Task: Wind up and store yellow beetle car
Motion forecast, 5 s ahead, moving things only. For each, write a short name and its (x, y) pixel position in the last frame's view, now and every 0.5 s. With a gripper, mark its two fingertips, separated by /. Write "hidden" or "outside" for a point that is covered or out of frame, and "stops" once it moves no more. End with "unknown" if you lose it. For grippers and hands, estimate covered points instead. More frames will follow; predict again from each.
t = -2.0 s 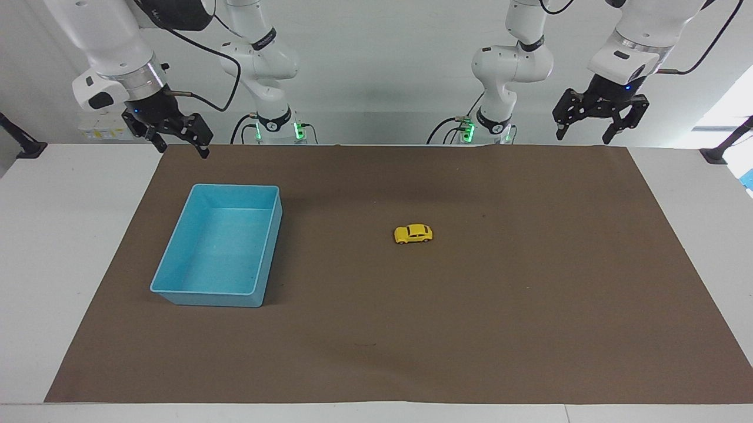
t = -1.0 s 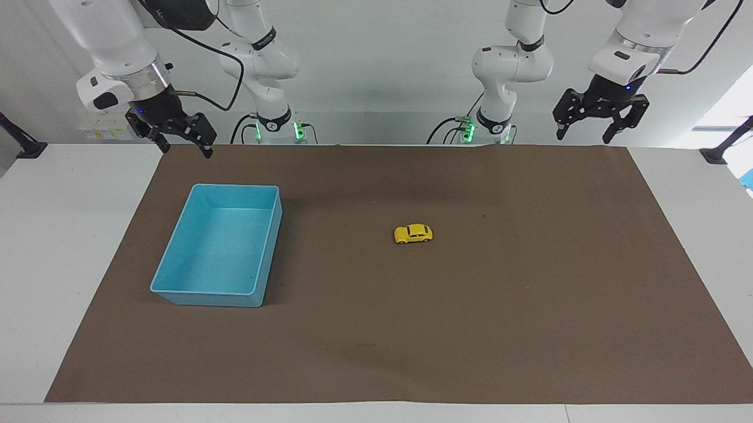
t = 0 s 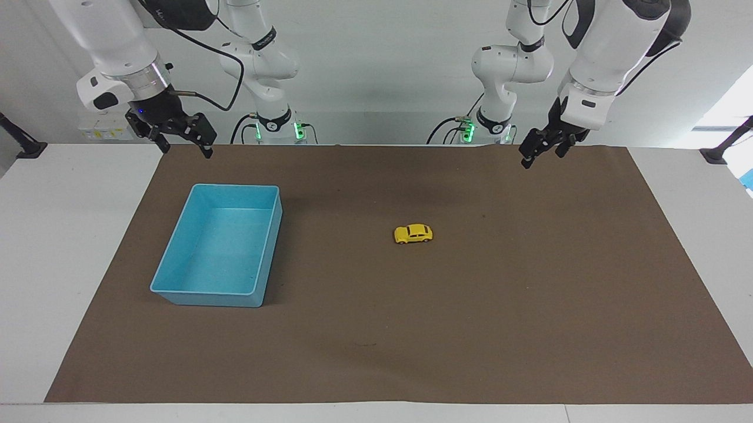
yellow toy beetle car: (413, 234) (413, 234) (413, 234) (413, 234) (413, 234) (413, 234) (413, 234) (413, 234) (418, 233) (445, 234) (456, 234)
robot's left gripper: (529, 164)/(561, 154) (509, 186)/(520, 162) (474, 198)/(471, 170) (440, 214)/(433, 185) (427, 233)/(417, 207) (420, 241)/(410, 215) (418, 243)/(410, 220) (415, 239)/(413, 227) (425, 240)/(422, 228) (457, 240)/(453, 228) (465, 243)/(460, 228)

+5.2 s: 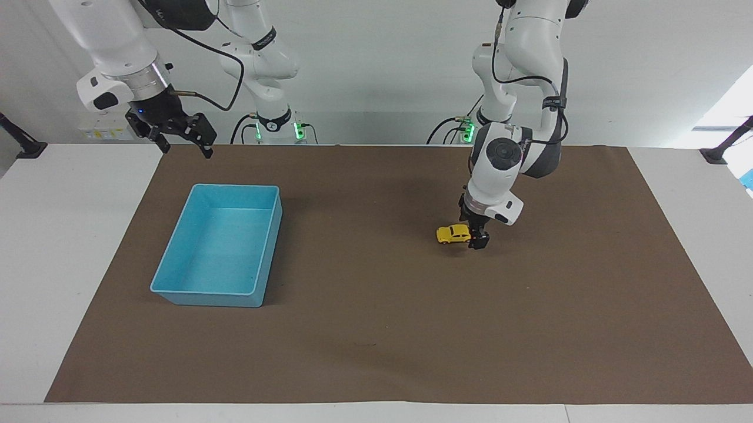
yellow toy beetle car: (455, 234) (394, 238) (312, 244) (298, 248) stops
robot's left gripper: (472, 247)/(463, 224) (474, 246)/(463, 219) (480, 250)/(469, 222) (491, 253)/(480, 225) (514, 241)/(510, 214) (524, 236)/(536, 214) (532, 220)/(561, 209) (552, 203)/(586, 197) (576, 182)/(614, 183) (580, 152)/(622, 155) (568, 135)/(612, 140)
robot's right gripper: (168, 150)/(207, 155) (168, 150)/(207, 155) (168, 150)/(207, 155) (168, 150)/(207, 155) (181, 150)/(220, 155) (213, 151)/(246, 166) (240, 164)/(260, 189) (267, 180)/(272, 209) (282, 200)/(279, 231) (288, 218)/(282, 246) (299, 227)/(295, 253)

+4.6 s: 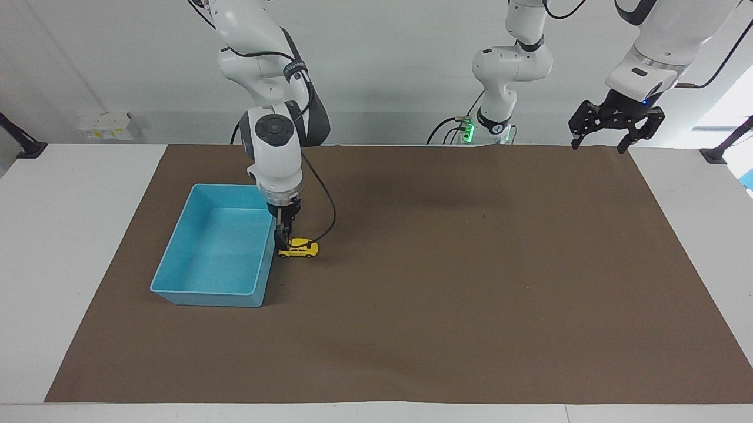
yellow toy beetle car: (298, 248) (298, 248) (298, 248) (303, 246) (313, 240) (320, 232) (303, 224) (273, 217) (238, 219) (222, 228) (223, 236)
robot's right gripper: (290, 221)/(284, 248) (301, 230)/(297, 256) (299, 239)/(296, 259) (303, 242)/(301, 255) (316, 236)/(315, 249) (319, 219)/(321, 232) (303, 210)/(311, 222) (275, 207)/(288, 217) (232, 210)/(248, 216) (214, 220)/(231, 223) (216, 231)/(232, 233)

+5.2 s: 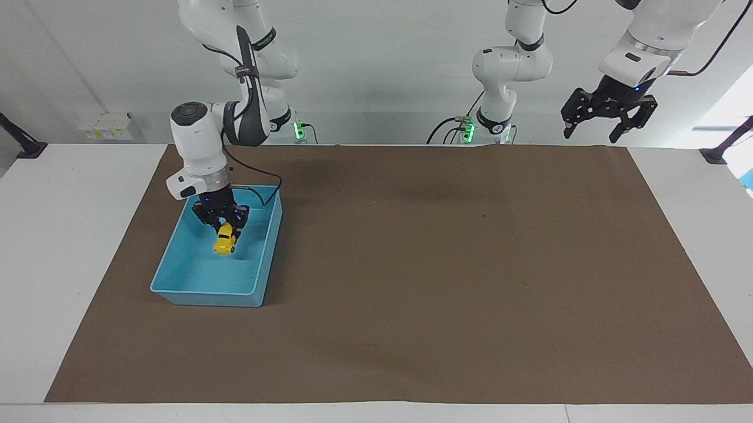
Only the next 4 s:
robot's right gripper: (220, 234)/(236, 236) (225, 235)/(241, 236) (224, 236)/(240, 237) (220, 235)/(246, 236) (203, 228)/(237, 231) (186, 216)/(223, 220) (166, 185)/(206, 190) (158, 153)/(200, 159) (162, 152)/(203, 156)

